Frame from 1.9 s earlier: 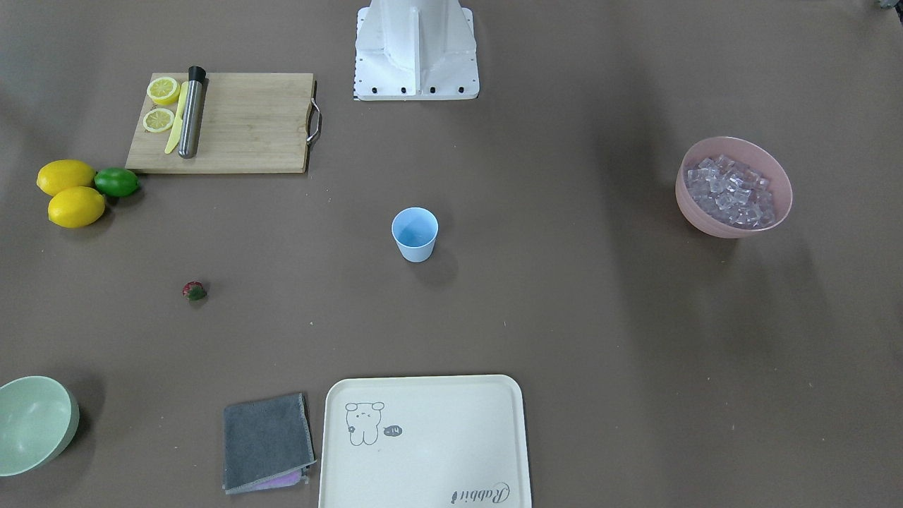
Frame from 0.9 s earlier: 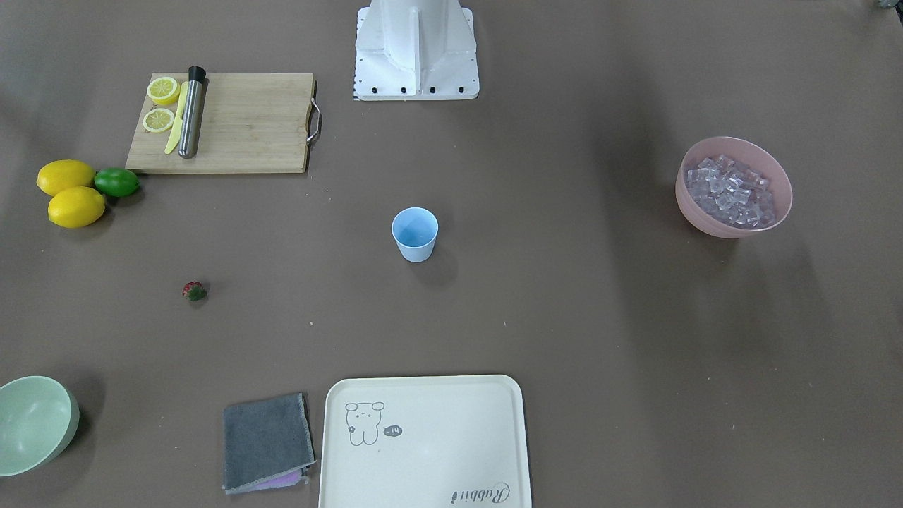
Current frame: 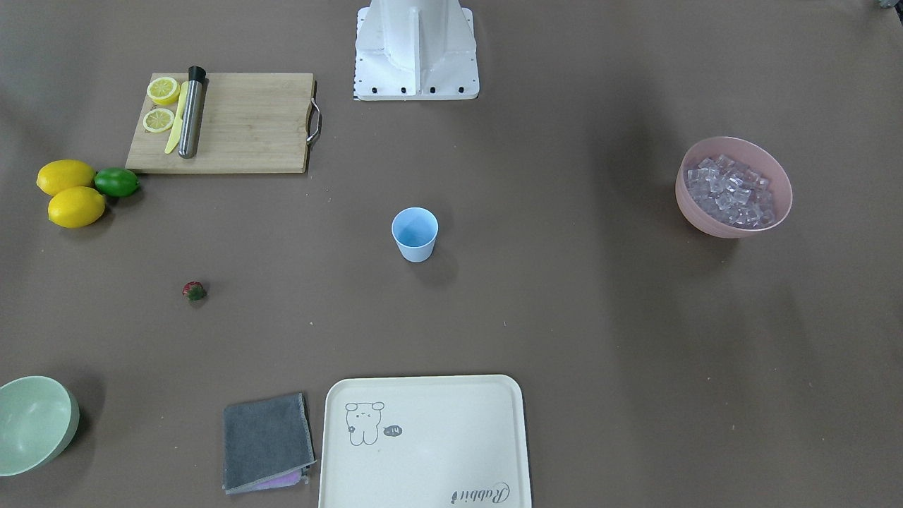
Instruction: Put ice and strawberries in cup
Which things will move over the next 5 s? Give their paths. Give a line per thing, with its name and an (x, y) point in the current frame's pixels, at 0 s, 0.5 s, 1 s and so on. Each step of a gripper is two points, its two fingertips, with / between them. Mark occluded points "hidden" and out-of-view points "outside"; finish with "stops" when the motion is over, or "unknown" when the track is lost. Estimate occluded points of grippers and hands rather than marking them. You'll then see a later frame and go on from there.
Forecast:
robot's left gripper: outside outside outside/(868, 152) (837, 177)/(787, 162) (787, 182)/(738, 166) (760, 181)/(714, 164) (755, 182)/(710, 166) (755, 187)/(710, 171) (747, 188)/(709, 173) (737, 187)/(712, 177) (731, 185)/(717, 180)

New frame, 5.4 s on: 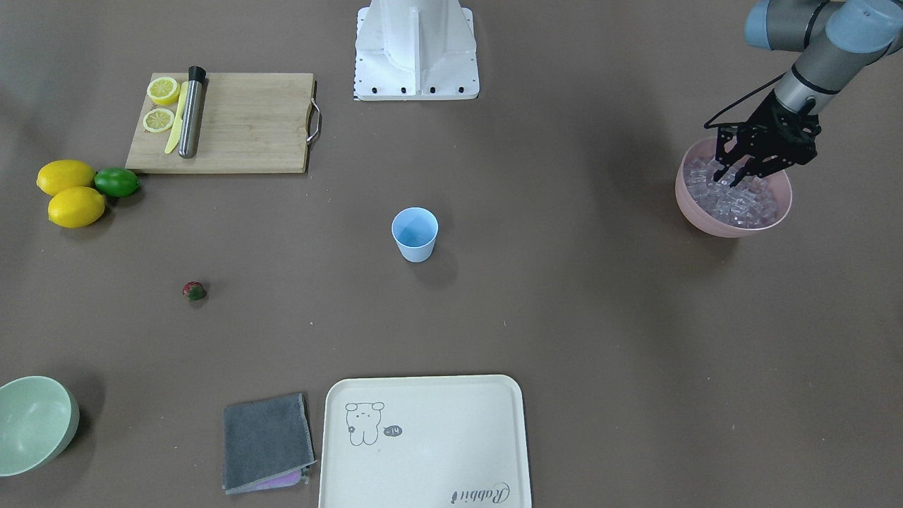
clear ice cube: (727, 179) (732, 183) (700, 193) (649, 203) (573, 203) (497, 202) (441, 204) (427, 210) (429, 215) (420, 227) (413, 237)
robot's left gripper: (730, 184)/(717, 179) (737, 187)/(724, 181) (710, 206)/(697, 200) (624, 210)/(611, 204) (531, 208)/(519, 202) (461, 208)/(448, 203) (431, 212)/(418, 209) (430, 218)/(417, 215) (433, 222)/(418, 219) (449, 217)/(405, 206) (482, 195)/(435, 182)

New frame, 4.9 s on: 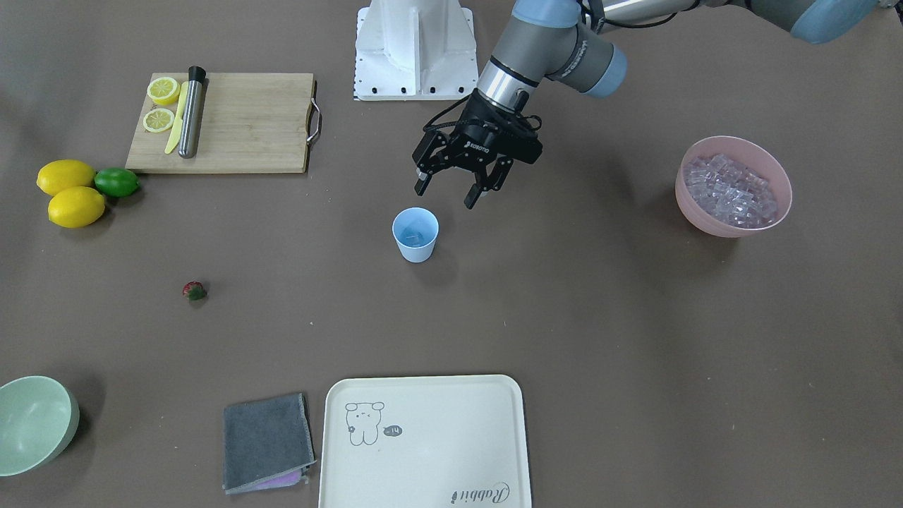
robot's left gripper: (468, 205)/(422, 193) (551, 187)/(500, 177) (689, 191)/(633, 179) (749, 203)/(695, 186) (755, 205)/(707, 185) (764, 199)/(720, 180) (765, 205)/(721, 186) (764, 208)/(721, 189) (758, 208)/(722, 192) (754, 207)/(724, 194) (748, 205)/(726, 195)

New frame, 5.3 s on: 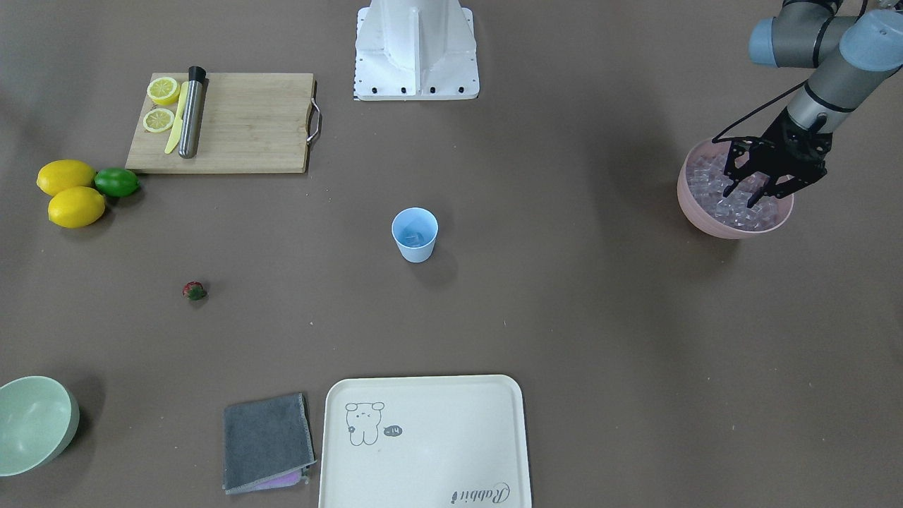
clear ice cube: (738, 199) (741, 195) (743, 192) (733, 191) (692, 197) (614, 200) (518, 203) (441, 200) (418, 209) (417, 223) (415, 237)
robot's left gripper: (745, 203)/(728, 195) (745, 200)/(733, 194) (745, 197)/(734, 191) (754, 192)/(743, 185) (717, 202)/(706, 196) (616, 210)/(605, 205) (508, 210)/(497, 205) (442, 201)/(431, 198) (428, 207)/(417, 204) (433, 214)/(422, 212) (435, 219)/(421, 216)

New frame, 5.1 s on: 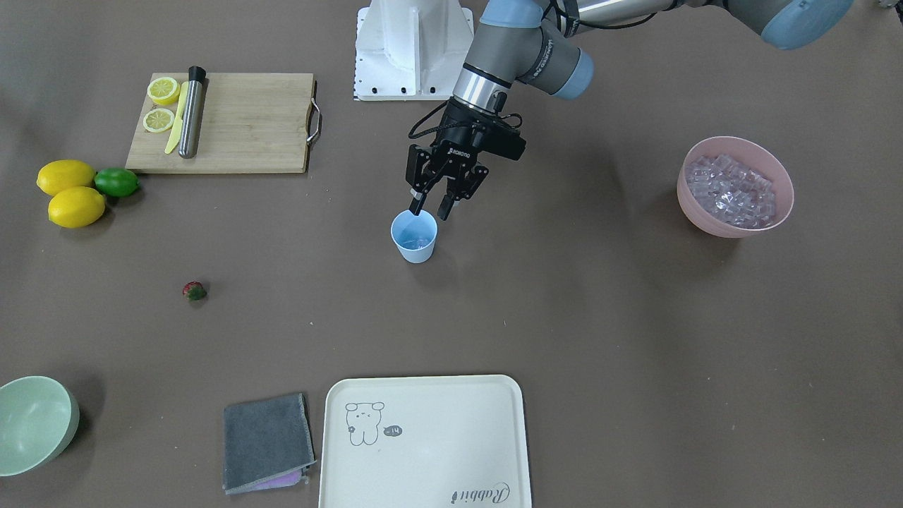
robot's left gripper: (440, 218)/(415, 214) (456, 201)/(411, 191) (546, 185)/(495, 175) (676, 190)/(621, 177) (732, 200)/(679, 184) (748, 218)/(700, 193) (758, 226)/(713, 199) (749, 220)/(715, 199) (749, 216)/(714, 196) (747, 219)/(712, 200) (741, 219)/(707, 200)

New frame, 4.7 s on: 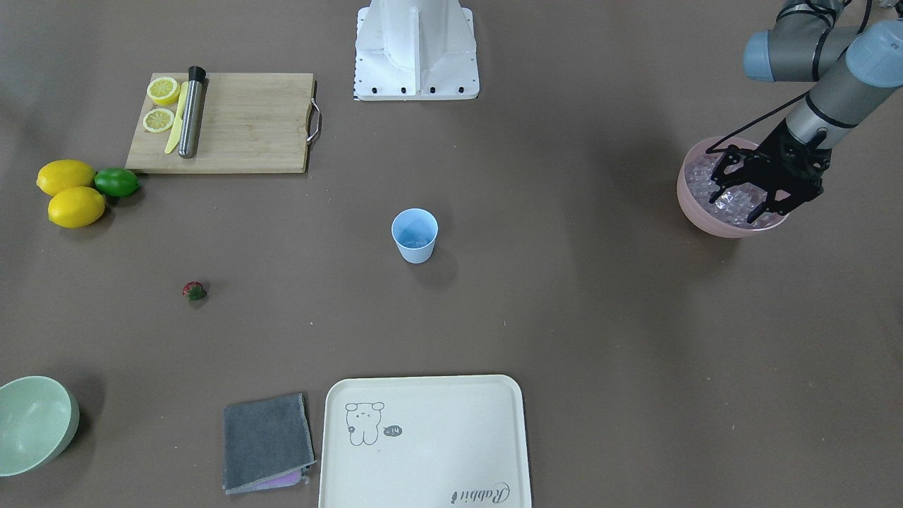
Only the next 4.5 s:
clear ice cube: (724, 206) (724, 206) (723, 207) (722, 204) (720, 198) (681, 196) (585, 198) (502, 202) (464, 210) (427, 217)
robot's left gripper: (745, 220)/(711, 201) (736, 217)/(704, 199) (730, 212)/(711, 202) (723, 205)/(713, 199) (724, 197)/(714, 190) (684, 194)/(674, 188) (590, 197)/(580, 193) (490, 197)/(480, 195) (437, 204)/(427, 203) (423, 216)/(412, 215)

